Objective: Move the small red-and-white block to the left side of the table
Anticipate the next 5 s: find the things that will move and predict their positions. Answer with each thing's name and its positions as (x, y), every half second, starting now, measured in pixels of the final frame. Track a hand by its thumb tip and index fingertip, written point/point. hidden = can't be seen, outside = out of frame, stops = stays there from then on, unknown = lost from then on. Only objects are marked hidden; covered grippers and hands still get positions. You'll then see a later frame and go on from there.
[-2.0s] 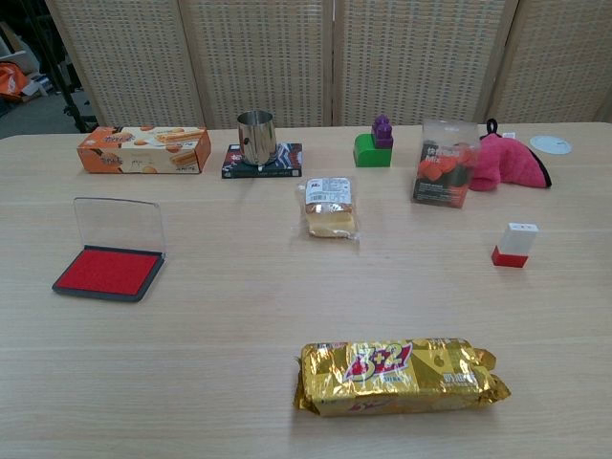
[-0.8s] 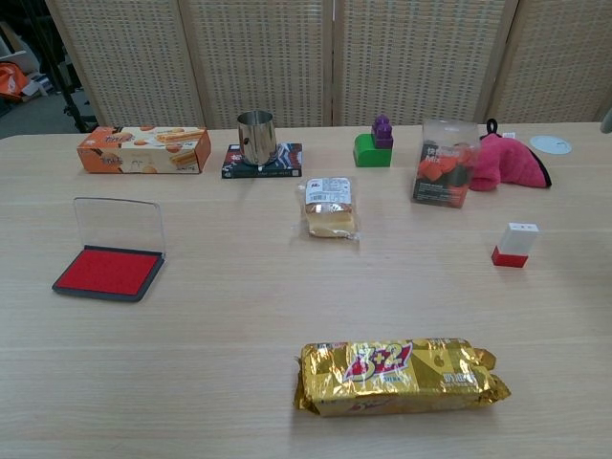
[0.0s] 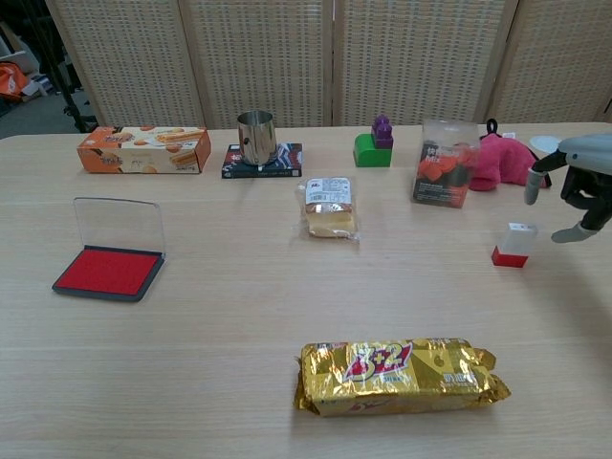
small red-and-white stamp block: (514, 245) (514, 245) (513, 245) (500, 240) (437, 223) (352, 260) (347, 273) (334, 279) (332, 288) stops
right robot hand: (553, 237)/(530, 203) (535, 250)/(515, 220) (520, 250)/(511, 229) (504, 236)/(499, 222) (444, 219)/(434, 201) (367, 257)/(346, 238) (361, 272)/(342, 253) (349, 279)/(330, 260) (347, 288)/(328, 268) (352, 285)/(328, 264) (385, 250)/(353, 213)

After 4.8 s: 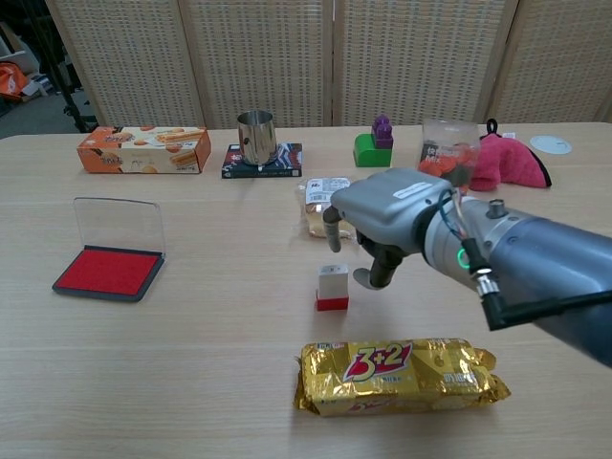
right robot hand: (355, 273)/(336, 251) (445, 203)/(387, 140) outside outside outside outside outside outside outside outside outside
left robot hand: outside outside outside (58, 196)/(135, 59) (154, 214)/(210, 112) (249, 238)/(279, 173) (298, 260)/(310, 214) (325, 281)/(331, 245) (325, 285)/(331, 254) (326, 289)/(332, 263) (327, 290)/(332, 267)

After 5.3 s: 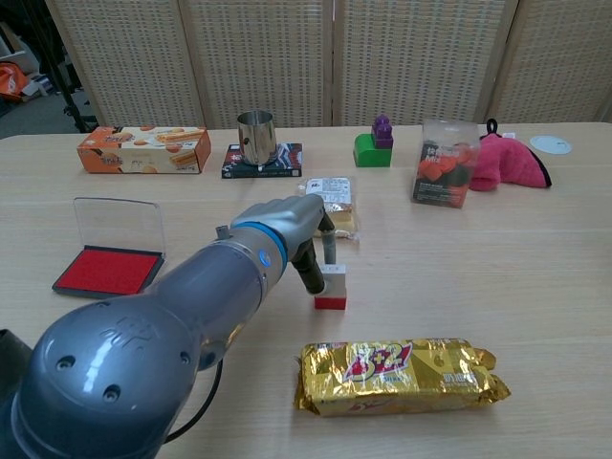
small red-and-white stamp block: (331, 287) (324, 273) (258, 234) (118, 204) (75, 224) (85, 241) (83, 251) (81, 253) (81, 253) (69, 244) (21, 234)
left robot hand: (327, 288)/(330, 267) (320, 274)/(322, 255) (253, 231)/(258, 213) (110, 199)/(115, 182) (66, 220)/(70, 203) (78, 237)/(82, 221) (77, 246)/(81, 232) (78, 251)/(81, 236) (78, 253)/(81, 236) (64, 242)/(66, 225) (19, 226)/(22, 208)

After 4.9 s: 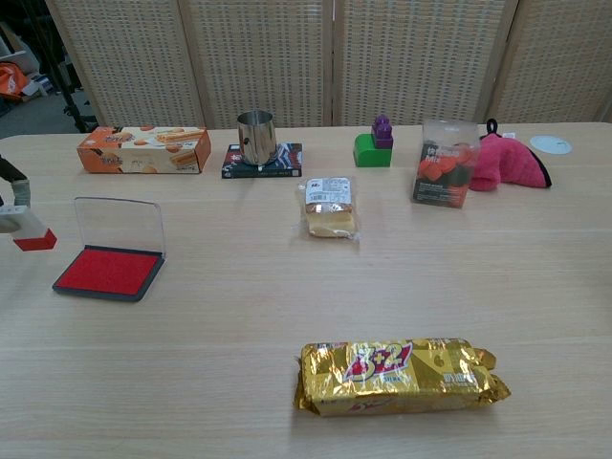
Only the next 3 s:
small red-and-white stamp block: (26, 228) (1, 262) (2, 269) stops
left robot hand: (19, 226)/(22, 208) outside (0, 260)/(0, 245) (0, 267)/(6, 252) (0, 266)/(11, 250) outside outside

